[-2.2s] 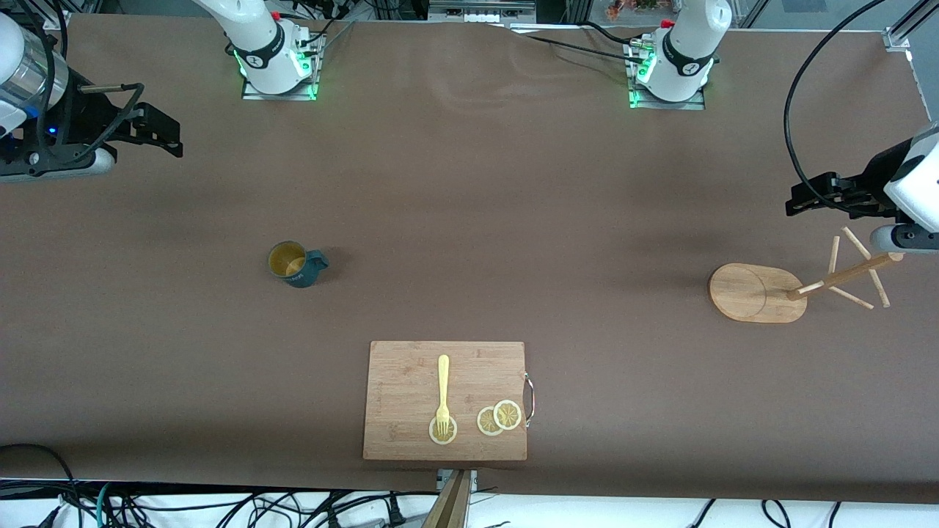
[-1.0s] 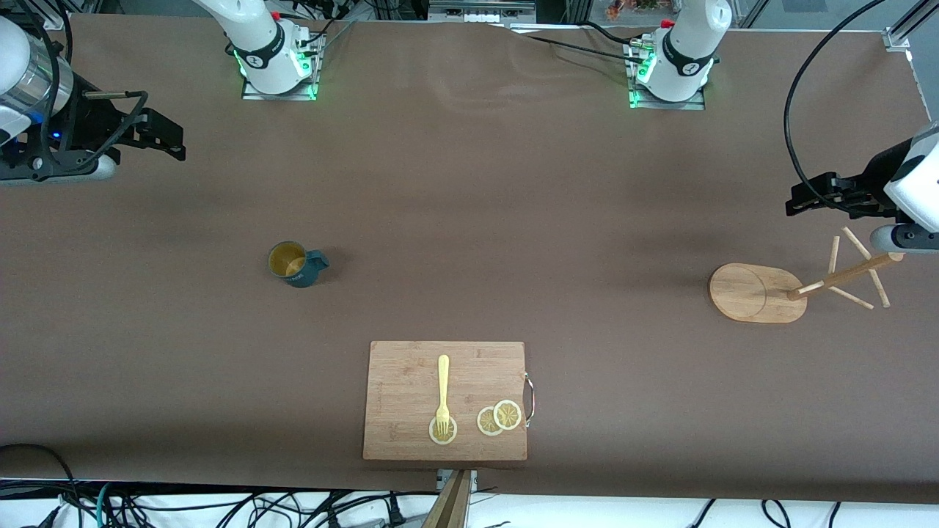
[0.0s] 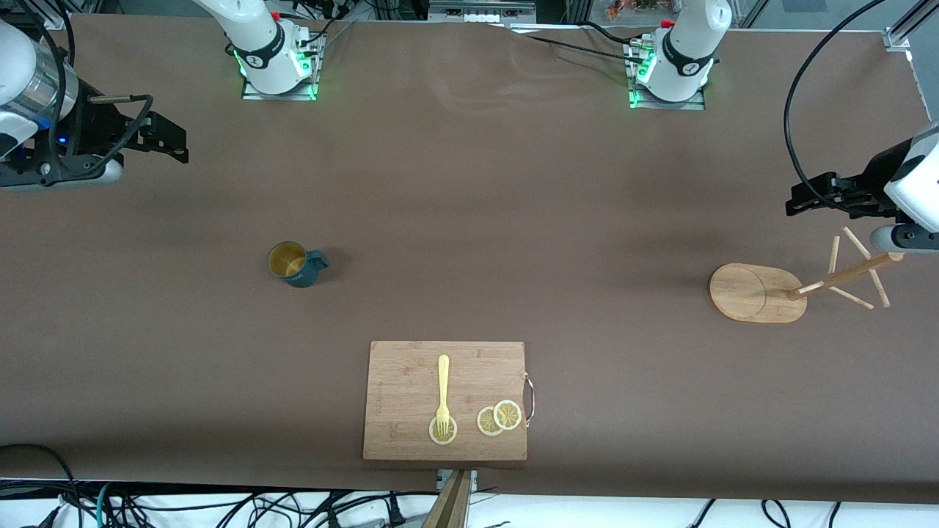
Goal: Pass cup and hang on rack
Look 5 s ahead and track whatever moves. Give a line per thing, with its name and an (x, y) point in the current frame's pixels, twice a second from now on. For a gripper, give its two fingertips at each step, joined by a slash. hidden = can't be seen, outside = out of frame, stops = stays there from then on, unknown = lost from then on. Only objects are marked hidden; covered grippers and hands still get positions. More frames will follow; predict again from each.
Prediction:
teal mug with yellow interior: (296, 264) (296, 264) (296, 264) (296, 264) (296, 264) (296, 264) (296, 264) (315, 258) (369, 249) (460, 231) (521, 217)
robot's right gripper: (125, 163)/(185, 158) (152, 189)/(207, 183) (200, 226)/(246, 222) (234, 241)/(274, 237) (244, 256)/(283, 253) (256, 263)/(286, 260) (269, 262)/(281, 260) (281, 261)/(282, 261) (339, 249)/(341, 249) (440, 227)/(441, 228) (510, 208)/(512, 209)

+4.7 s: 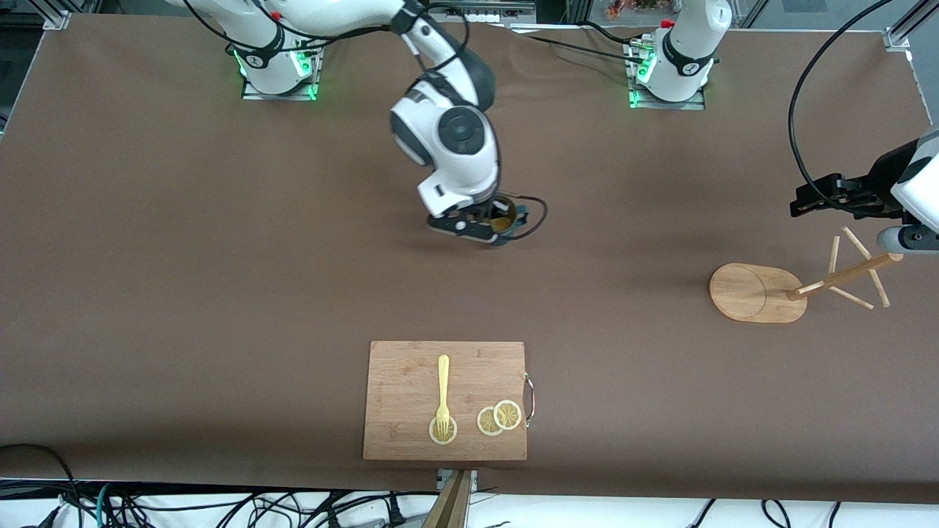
teal mug with yellow interior: (503, 221) (534, 214) (547, 213) stops
robot's left gripper: (794, 210)/(851, 212) (792, 213)/(849, 215) (773, 212)/(819, 234) (759, 204)/(779, 248) (704, 196)/(710, 240) (658, 188)/(665, 228) (621, 188)/(624, 226) (583, 193)/(587, 229) (575, 194)/(579, 228) (568, 192)/(571, 226) (567, 193)/(569, 224)
robot's right gripper: (476, 218)/(478, 218) (524, 204)/(525, 204) (528, 207)/(529, 207) (526, 207)/(532, 209) (512, 205)/(543, 218) (468, 214)/(507, 234) (382, 210)/(427, 230) (243, 190)/(297, 199) (164, 170)/(219, 171) (144, 169)/(201, 169) (131, 172)/(188, 169)

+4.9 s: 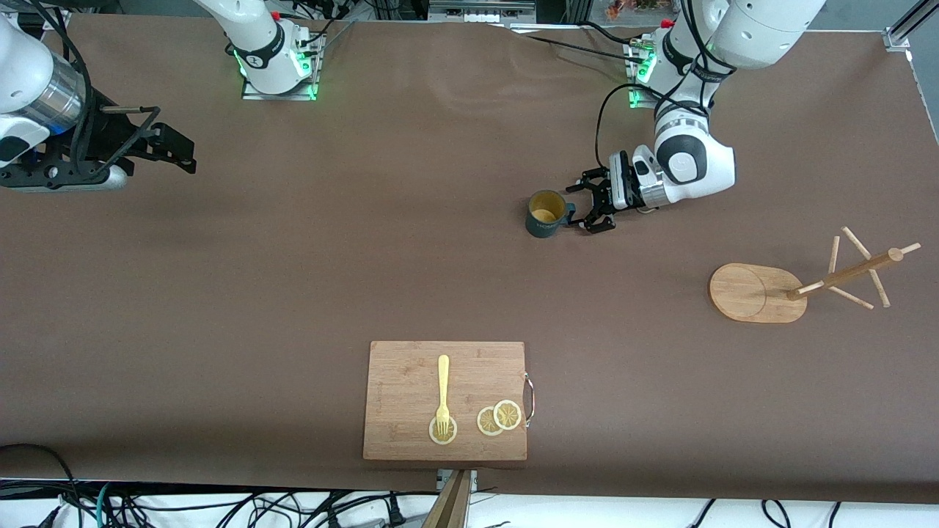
teal mug with yellow interior: (547, 214) (546, 213) (545, 212) (553, 216) (574, 229) (595, 241) (635, 250) (704, 248) (762, 239) (782, 219) (797, 195)
robot's left gripper: (567, 193)/(570, 225) (565, 193)/(568, 224) (559, 194)/(562, 220) (558, 204)/(558, 212) (561, 208)/(561, 215) (584, 224)/(586, 231) (638, 224)/(641, 231) (710, 219)/(709, 223) (776, 210)/(771, 211) (803, 191)/(795, 193) (819, 167)/(811, 169)
robot's right gripper: (135, 171)/(191, 169) (119, 176)/(176, 171) (114, 177)/(171, 172) (107, 176)/(166, 171) (118, 187)/(176, 182) stops

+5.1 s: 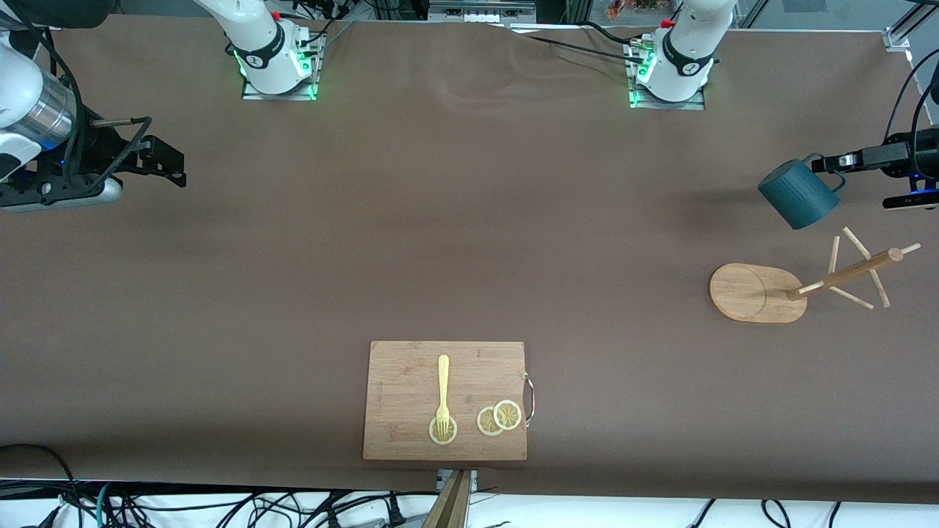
teal mug with yellow interior: (800, 192) (808, 183) (819, 192) (830, 200) (832, 203) (838, 210) (843, 221) (841, 230) (836, 242) stops
robot's left gripper: (822, 164)/(814, 166) (831, 155)/(824, 157) (842, 162)/(835, 164) (852, 173)/(845, 175) (853, 175)/(845, 178) (858, 179)/(850, 182) (859, 191)/(851, 193) (861, 203)/(853, 205) (872, 203)/(852, 210) (913, 196)/(871, 211) (938, 166)/(905, 184)

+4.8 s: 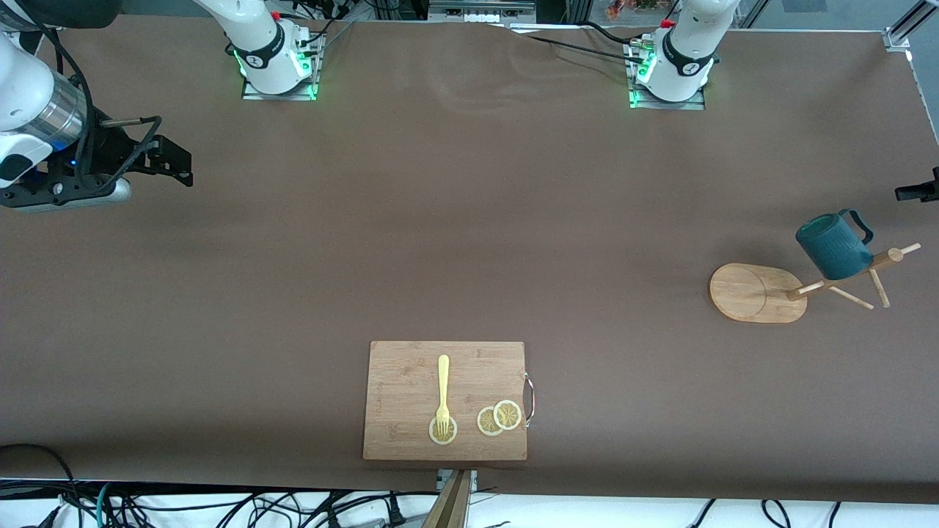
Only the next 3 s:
robot's left gripper: (933, 176)/(896, 194) (916, 163)/(894, 179) (850, 161)/(877, 177) (817, 175)/(874, 191) (813, 159)/(876, 162) (788, 160)/(849, 161) (781, 171)/(841, 172)

